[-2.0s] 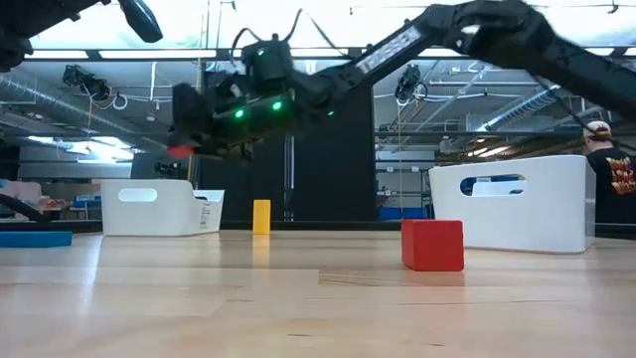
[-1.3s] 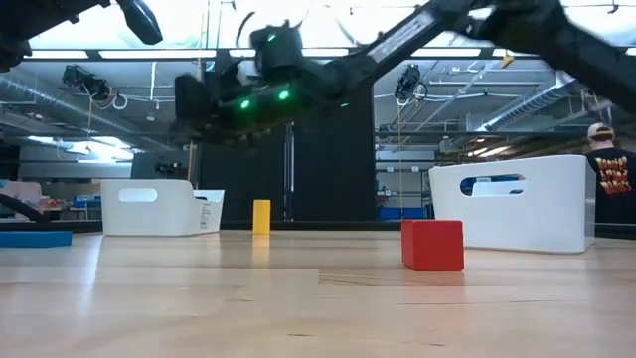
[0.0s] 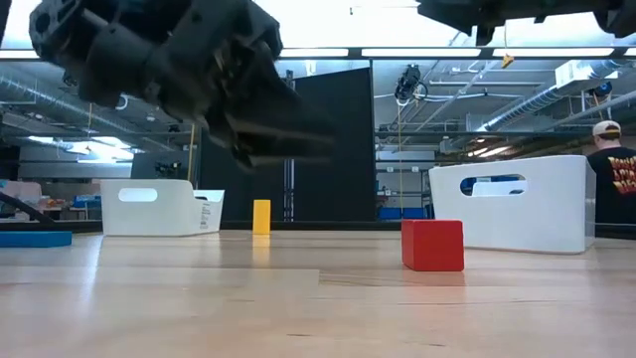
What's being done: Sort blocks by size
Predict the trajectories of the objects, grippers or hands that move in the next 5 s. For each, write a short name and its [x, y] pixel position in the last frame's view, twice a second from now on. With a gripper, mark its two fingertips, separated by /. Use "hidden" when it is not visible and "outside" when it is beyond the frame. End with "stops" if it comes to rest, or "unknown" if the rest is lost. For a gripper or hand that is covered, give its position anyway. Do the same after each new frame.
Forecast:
red cube: [432, 245] [432, 245] [432, 245] [432, 245] [432, 245] [432, 245] [434, 245] [449, 240] [409, 190] [355, 129] [269, 120]
robot's left gripper: [337, 154]/[340, 134] [379, 218]/[391, 214] [354, 13]/outside [364, 54]/[377, 31] [331, 151]/[332, 149] [363, 260]/[365, 279] [419, 246]/[447, 260] [436, 245]/[446, 245] [448, 229]/[455, 227] [374, 134]/[378, 126] [241, 116]/[247, 111]
robot's right gripper: [414, 0]/[416, 11] [418, 10]/[418, 22] outside/[421, 11] outside/[421, 3] outside outside/[406, 15] outside/[405, 9] outside/[406, 4] outside/[405, 4] outside/[406, 2] [394, 20]/[399, 29]

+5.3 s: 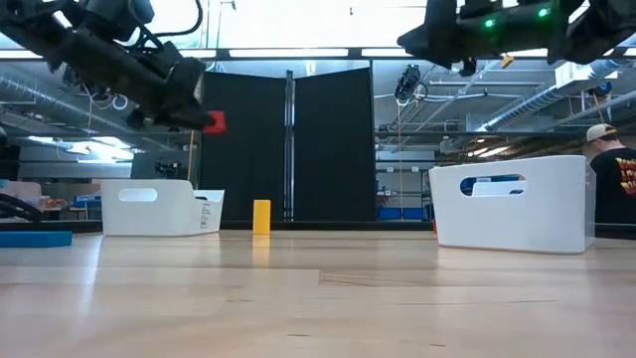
red rectangular block: [450, 226] [450, 226] [450, 226] [450, 226] [450, 226] [450, 226] [447, 210] [453, 154] [517, 181] hidden hidden
robot's left gripper: [204, 126]/[212, 122] [166, 172]/[177, 169] [153, 201]/[177, 193] [181, 181]/[202, 167] [188, 165]/[206, 153] [196, 164]/[213, 151] [197, 164]/[213, 150] [194, 147]/[209, 134] [178, 141]/[192, 129] [162, 114]/[172, 95] [99, 133]/[89, 119]
robot's right gripper: [396, 42]/[404, 50] [392, 74]/[400, 84] [391, 113]/[403, 119] [413, 176]/[439, 179] [418, 208]/[445, 209] [435, 229]/[458, 230] [446, 226]/[452, 226] [459, 136]/[462, 140] [536, 166]/[546, 171] [495, 134]/[494, 150] [421, 97]/[436, 117]

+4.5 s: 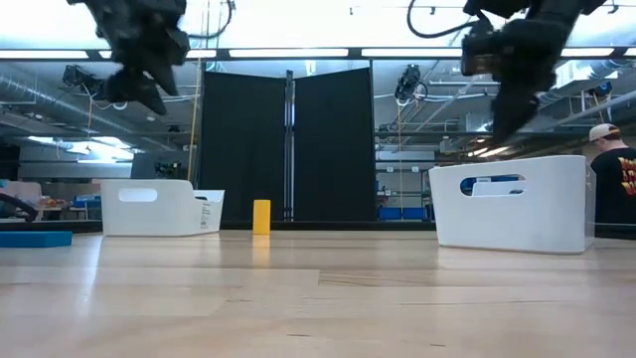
flat blue block: [32, 239] [32, 239] [32, 239] [32, 239] [32, 239] [32, 239] [32, 239] [30, 240] [132, 214] [300, 168] [365, 151]
robot's left gripper: [162, 114]/[172, 95] [99, 133]/[89, 119] [72, 194]/[53, 186] [43, 227]/[12, 226] [53, 237]/[32, 237] [46, 254]/[28, 259] [40, 254]/[24, 259] [49, 252]/[41, 254] [171, 205]/[169, 199] [328, 178]/[331, 169] [367, 153]/[371, 148]
robot's right gripper: [495, 134]/[494, 150] [421, 97]/[436, 117] [418, 92]/[432, 113] [411, 84]/[425, 107] [407, 80]/[421, 103] [406, 80]/[420, 102] [406, 79]/[419, 101] [406, 79]/[419, 101] [403, 75]/[415, 97] outside/[394, 24] outside/[404, 7]

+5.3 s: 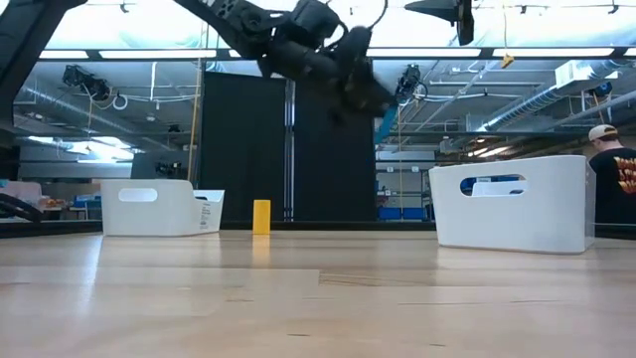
flat blue block: [387, 122] [455, 107] hidden hidden hidden hidden hidden hidden hidden hidden hidden
robot's left gripper: [396, 111]/[401, 101] [461, 90]/[466, 72] [480, 123]/[492, 89] [410, 88]/[415, 75] [291, 81]/[294, 75] [244, 50]/[247, 44] [220, 37]/[222, 31] [218, 41]/[221, 35] [218, 41]/[221, 35] [217, 44]/[220, 38] [221, 48]/[224, 42]
robot's right gripper: outside/[404, 7] outside outside outside [352, 26]/[360, 50] [283, 122]/[296, 135] [258, 165]/[276, 173] [253, 186]/[272, 190] [261, 192]/[279, 195] [258, 178]/[276, 181] [263, 175]/[282, 180]

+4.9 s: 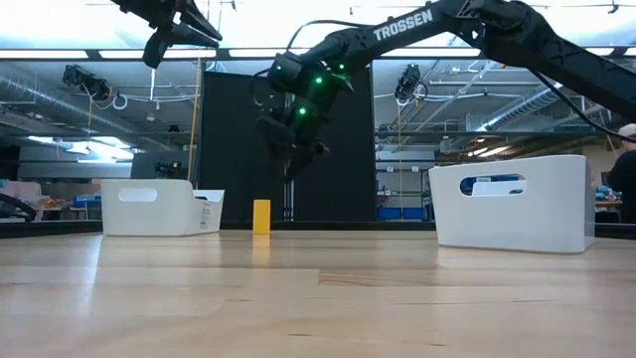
yellow rectangular block: [261, 217] [261, 217] [260, 217] [256, 216] [253, 217] [253, 217] [252, 217] [252, 215] [252, 196] [281, 140] [380, 129]
robot's right gripper: [267, 178]/[285, 181] [252, 188]/[273, 191] [250, 190]/[269, 191] [244, 205]/[261, 203] [250, 207]/[263, 204] [247, 206]/[258, 203] [243, 203]/[255, 201] [246, 203]/[254, 202] [238, 181]/[246, 181] [269, 121]/[275, 126] [362, 109]/[365, 116]

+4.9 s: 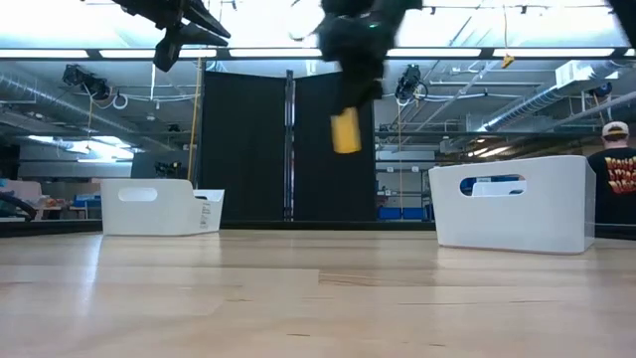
yellow rectangular block: [346, 129] [517, 129] hidden hidden hidden hidden hidden hidden hidden hidden hidden
thick blue block: hidden hidden hidden hidden hidden hidden hidden [42, 202] [289, 111] [437, 100] hidden
robot's left gripper: [228, 45]/[230, 38] [221, 81]/[224, 74] [192, 96]/[195, 82] [67, 136]/[49, 107] [4, 183]/outside outside outside [60, 217]/[35, 214] [304, 112]/[306, 104] [451, 100]/[457, 83] [475, 131]/[494, 89]
robot's right gripper: [333, 115]/[337, 121] [498, 112]/[499, 123] [480, 114]/[485, 131] [434, 98]/[441, 115] [426, 93]/[433, 110] [422, 90]/[430, 106] [422, 90]/[430, 106] [414, 76]/[420, 93] [404, 34]/[409, 53] outside/[442, 15] outside/[448, 15]

